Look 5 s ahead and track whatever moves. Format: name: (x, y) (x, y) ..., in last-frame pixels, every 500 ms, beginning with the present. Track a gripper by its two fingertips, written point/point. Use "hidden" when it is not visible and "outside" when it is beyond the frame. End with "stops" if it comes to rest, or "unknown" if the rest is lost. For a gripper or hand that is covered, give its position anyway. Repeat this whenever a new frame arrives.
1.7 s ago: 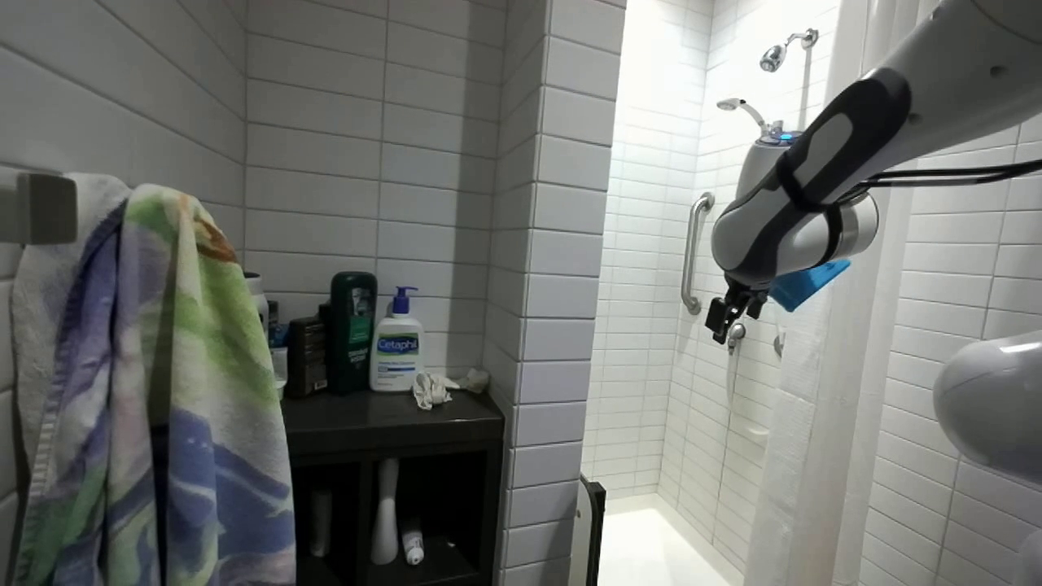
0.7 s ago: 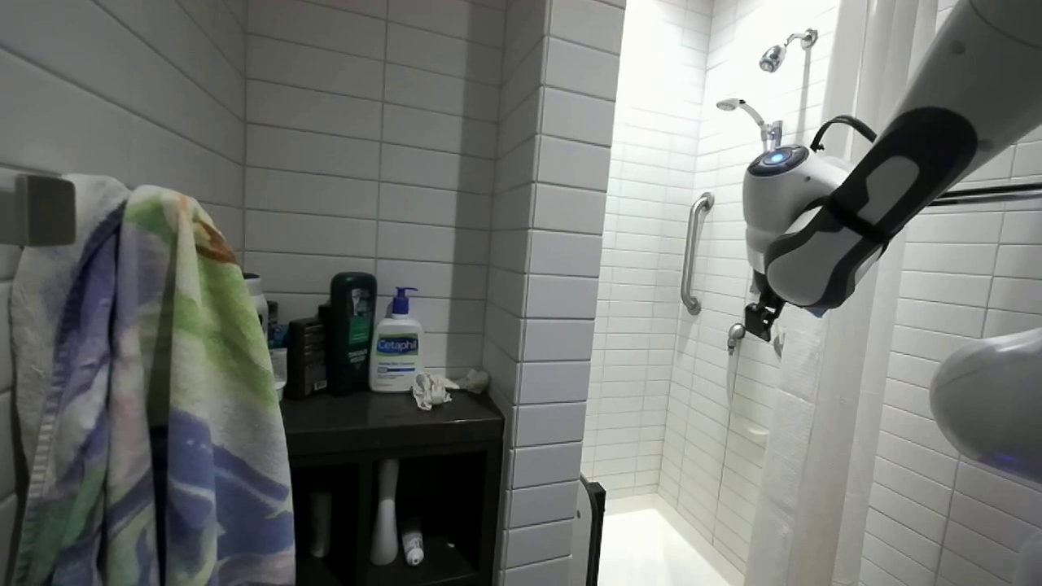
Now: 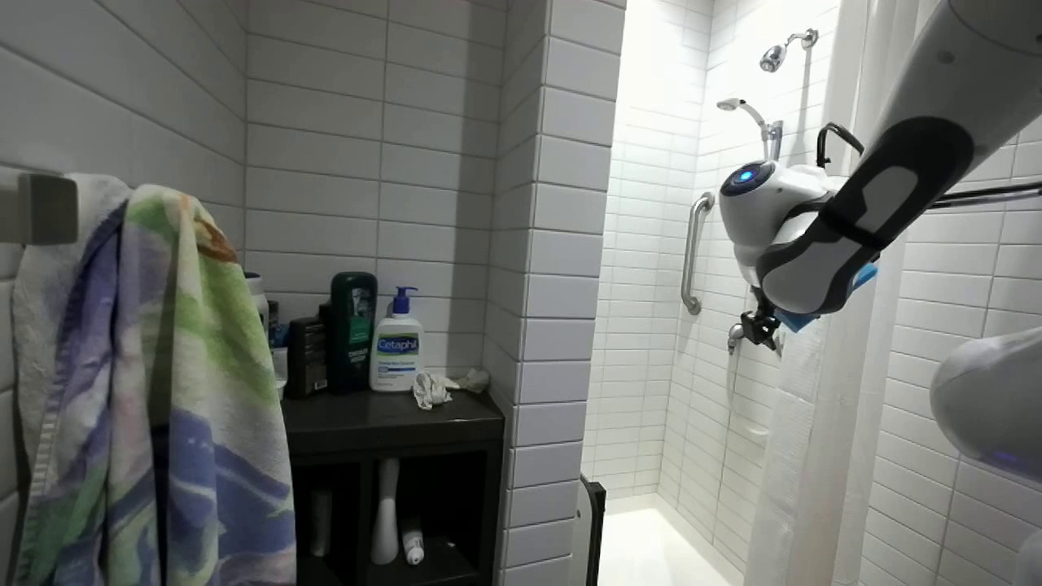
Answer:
gripper: (809, 318)/(770, 347) (849, 330)/(802, 355) (845, 356)/(799, 373) (806, 342)/(765, 354) (815, 320)/(771, 327) (845, 311)/(796, 312) (861, 319)/(812, 321) (862, 328)/(820, 332) (847, 335)/(831, 336) (837, 337)/(836, 337) (805, 340)/(804, 340)

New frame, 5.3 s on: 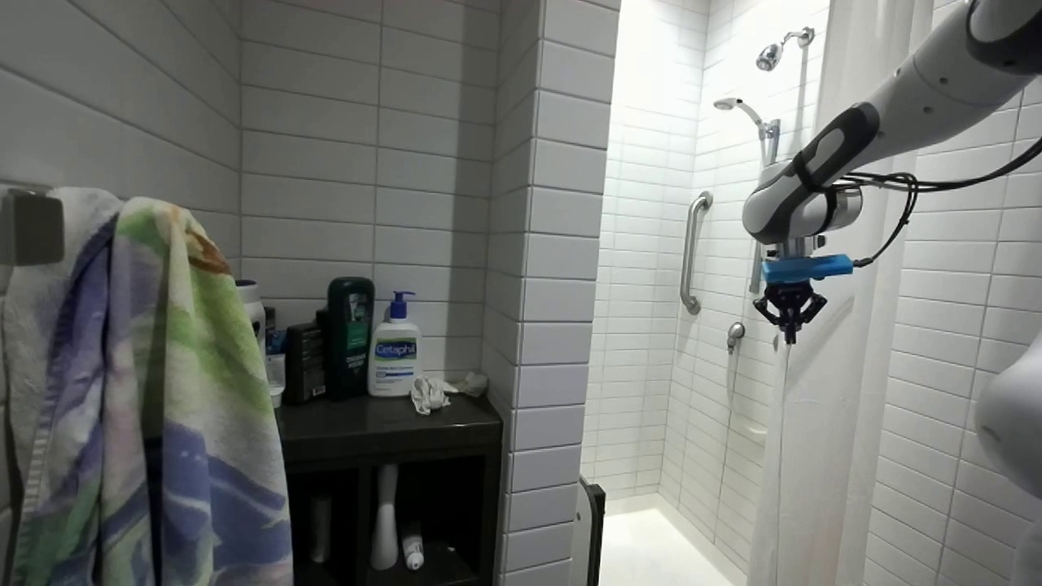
white shower curtain: (843, 293) (841, 292) (826, 291) (804, 291) (781, 289) (765, 286) stops
gripper: (792, 342)/(791, 342) (783, 346)/(782, 346) (747, 344)/(746, 344) (698, 342)/(697, 342) (658, 339)/(658, 339) (646, 337)/(646, 337) (655, 336)/(654, 336) (666, 340)/(664, 339) (683, 351)/(670, 348) (714, 330)/(687, 330) (757, 321)/(722, 325)

